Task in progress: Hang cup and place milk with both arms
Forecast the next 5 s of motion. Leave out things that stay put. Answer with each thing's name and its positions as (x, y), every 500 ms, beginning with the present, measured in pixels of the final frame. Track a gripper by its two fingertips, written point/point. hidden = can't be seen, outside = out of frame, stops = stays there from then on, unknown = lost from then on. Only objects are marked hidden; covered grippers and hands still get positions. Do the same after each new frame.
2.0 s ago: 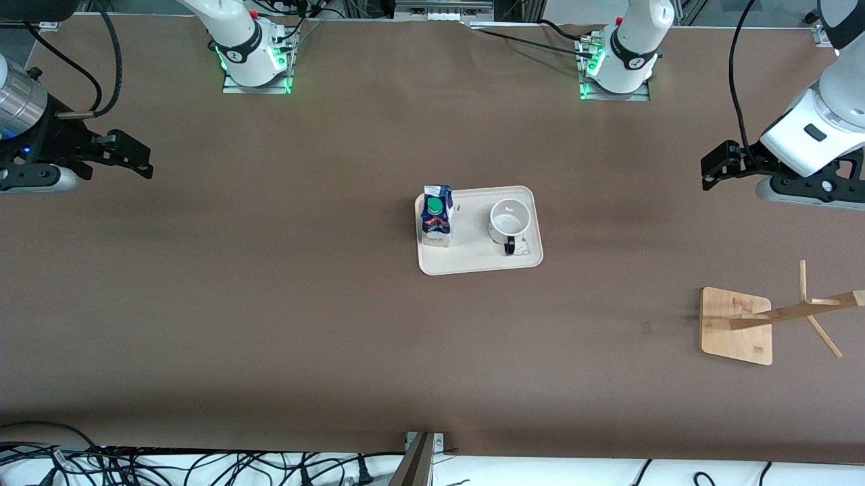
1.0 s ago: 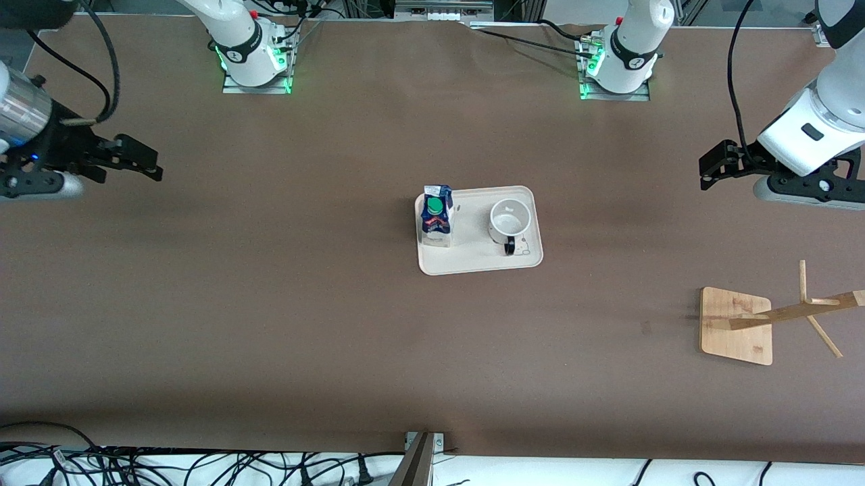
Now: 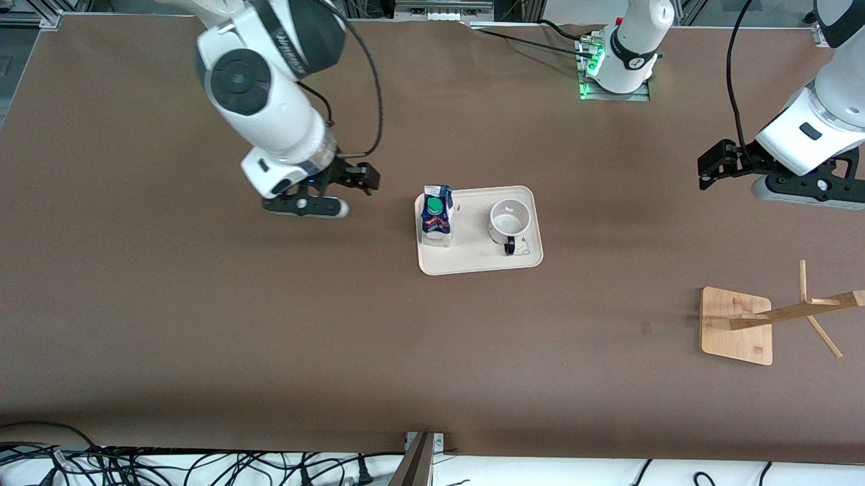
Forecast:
blue and white milk carton: (437, 215) (437, 215) (437, 215) (437, 215) (437, 215) (436, 215) (434, 214) (423, 214) (377, 218) (330, 219) (283, 221)
robot's left gripper: (704, 185)/(761, 191) (702, 185)/(760, 191) (702, 184)/(759, 191) (702, 184)/(759, 191) (702, 184)/(759, 191) (702, 184)/(759, 191) (702, 184)/(759, 191) (695, 183)/(752, 190) (682, 191)/(737, 199) (626, 203)/(676, 212) (513, 195)/(559, 195)
robot's right gripper: (325, 189)/(370, 192) (379, 194)/(421, 198) (408, 194)/(448, 200) (415, 196)/(454, 202) (418, 195)/(457, 199) (419, 197)/(452, 201) (427, 200)/(444, 202) (422, 197)/(437, 199) (362, 206)/(379, 207) (251, 232)/(270, 230) (210, 215)/(228, 213)

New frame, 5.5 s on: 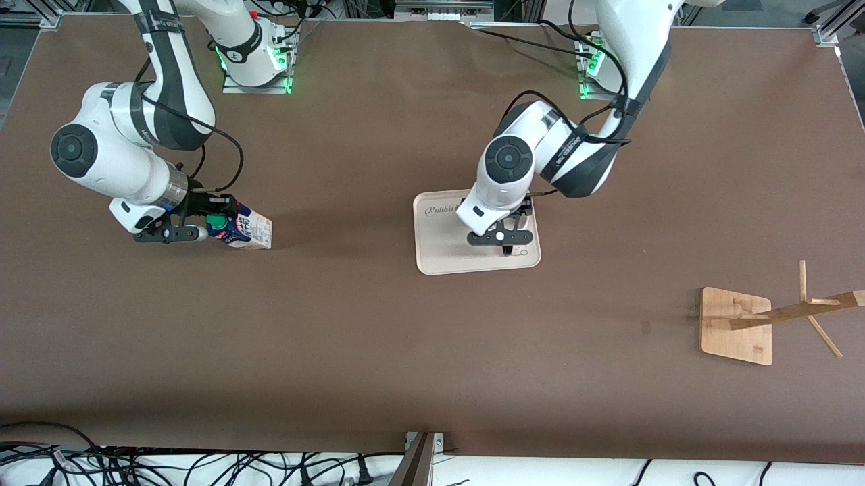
white smiley cup with black handle: (507, 223) (507, 223) (507, 224) (527, 229) (612, 251) (698, 272) (751, 281) (771, 283) (781, 288) (794, 284) (801, 300)
robot's left gripper: (476, 215)/(514, 214) (478, 215)/(512, 214) (487, 216)/(494, 215) (489, 232)/(491, 232) (580, 266)/(583, 266) (695, 278)/(698, 279) (731, 265)/(734, 265) (748, 266)/(751, 266) (761, 270)/(763, 270) (777, 268)/(779, 269) (782, 266)/(788, 268)
robot's right gripper: (216, 216)/(235, 215) (206, 216)/(241, 215) (190, 211)/(232, 206) (139, 174)/(188, 165) (124, 170)/(174, 157) (111, 164)/(161, 153) (92, 154)/(145, 143) (90, 153)/(143, 143) (85, 156)/(138, 147) stops

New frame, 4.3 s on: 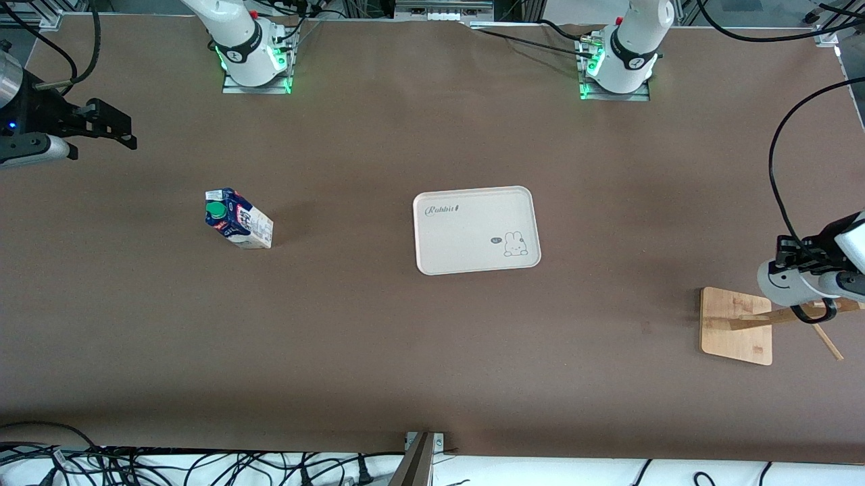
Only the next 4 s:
white smiley cup with black handle: (791, 285) (799, 282) (805, 326) (792, 305) stops
robot's left gripper: (771, 269)/(773, 269) (780, 267)/(782, 268) (775, 264)/(801, 270) (735, 260)/(785, 270) (711, 248)/(761, 256) (691, 233)/(745, 244) (700, 203)/(754, 211) (704, 198)/(757, 201) (710, 199)/(763, 201)

